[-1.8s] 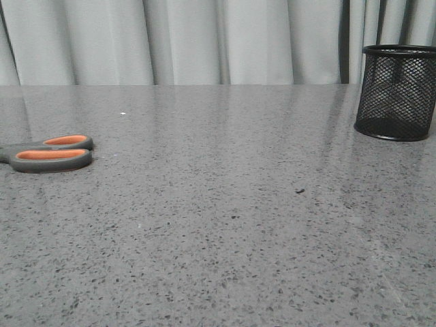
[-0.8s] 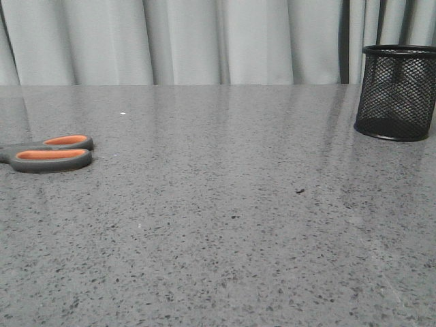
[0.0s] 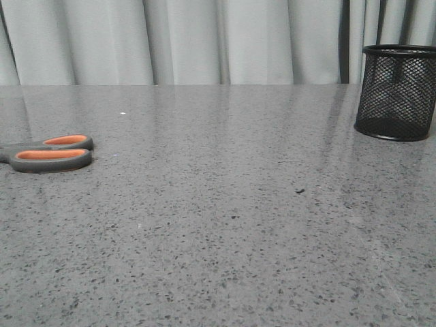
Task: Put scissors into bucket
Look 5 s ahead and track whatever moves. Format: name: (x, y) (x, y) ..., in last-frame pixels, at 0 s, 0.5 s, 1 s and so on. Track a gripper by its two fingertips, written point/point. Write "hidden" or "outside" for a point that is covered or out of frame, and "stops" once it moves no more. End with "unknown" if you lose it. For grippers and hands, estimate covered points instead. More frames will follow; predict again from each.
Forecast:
robot's left gripper: outside outside outside outside outside outside (2, 146)/outside outside (25, 6)/(18, 13) outside outside

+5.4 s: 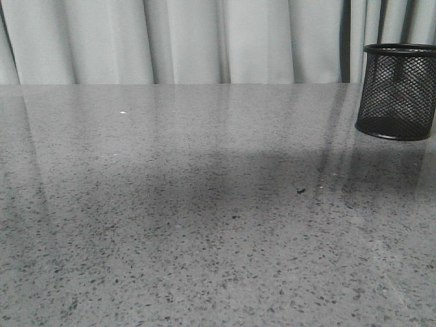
grey and orange scissors: hidden hidden hidden hidden (419, 42) (415, 62) (411, 79) stops

